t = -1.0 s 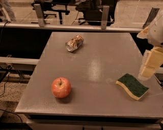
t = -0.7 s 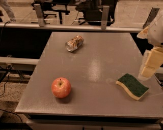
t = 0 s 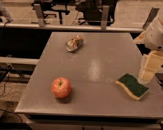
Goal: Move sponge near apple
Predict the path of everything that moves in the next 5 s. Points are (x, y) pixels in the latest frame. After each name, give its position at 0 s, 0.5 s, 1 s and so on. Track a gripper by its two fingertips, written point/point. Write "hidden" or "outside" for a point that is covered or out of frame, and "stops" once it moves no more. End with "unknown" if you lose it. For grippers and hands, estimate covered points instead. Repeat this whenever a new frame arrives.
green and yellow sponge: (132, 86) (132, 86) (132, 86) (132, 86) (132, 86) (132, 86) (132, 86) (127, 83) (117, 78) (105, 81) (97, 84)
robot gripper with yellow fingers: (142, 82)/(134, 41) (142, 91)/(133, 50) (143, 100)/(133, 59) (142, 106)/(133, 66) (139, 107)/(131, 68) (137, 105)/(130, 70) (134, 98)/(130, 74) (130, 94)/(125, 71) (121, 89)/(115, 67) (110, 91)/(103, 69) (103, 94)/(95, 72)

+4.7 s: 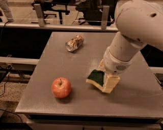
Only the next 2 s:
green and yellow sponge: (101, 81) (95, 85) (89, 89) (88, 91) (89, 92)
robot gripper with yellow fingers: (106, 92)/(99, 69) (101, 95)/(93, 73) (96, 99)/(86, 76) (97, 103)/(85, 76) (101, 110)/(83, 69)

